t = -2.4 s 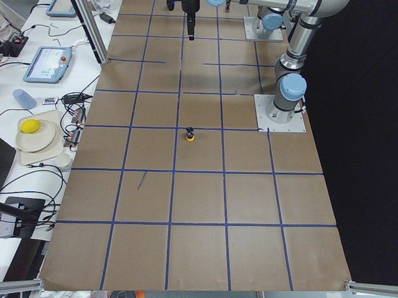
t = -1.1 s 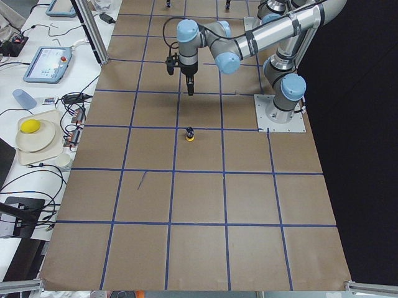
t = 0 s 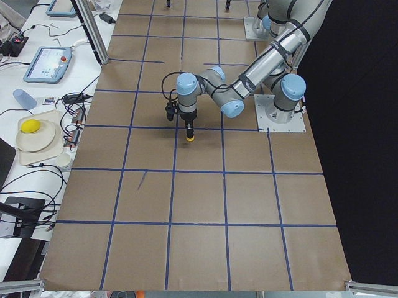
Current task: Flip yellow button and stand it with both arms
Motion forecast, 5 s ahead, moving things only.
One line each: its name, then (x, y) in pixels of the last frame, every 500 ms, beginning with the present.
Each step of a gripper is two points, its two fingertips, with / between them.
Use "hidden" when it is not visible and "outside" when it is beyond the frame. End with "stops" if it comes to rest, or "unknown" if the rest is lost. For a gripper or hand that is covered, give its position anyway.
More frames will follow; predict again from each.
yellow button with black body: (190, 134) (189, 131) (189, 127) (190, 89) (191, 51) hidden hidden hidden hidden hidden hidden
robot's left gripper: (192, 139)/(191, 124) (193, 140)/(192, 127) (192, 131)/(192, 123) (193, 97)/(192, 89) (194, 60)/(193, 53) (197, 21)/(196, 14) (199, 0)/outside outside stops

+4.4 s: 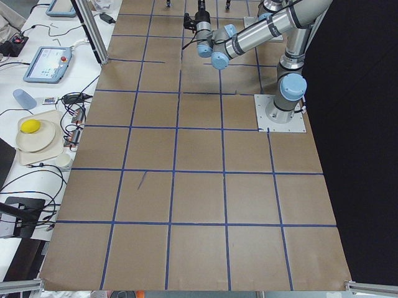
robot's left gripper: outside outside outside (190, 5)/outside (186, 21)/(184, 2) (189, 41)/(187, 26) (188, 48)/(189, 36) (188, 48)/(188, 36) stops

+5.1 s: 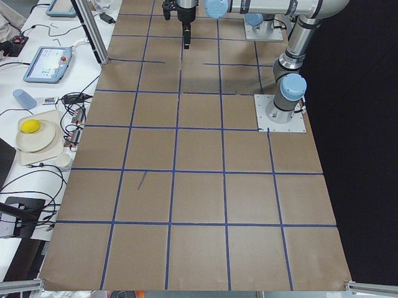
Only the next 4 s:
robot's right gripper: outside (192, 1)/outside (192, 0)/outside outside outside outside outside stops

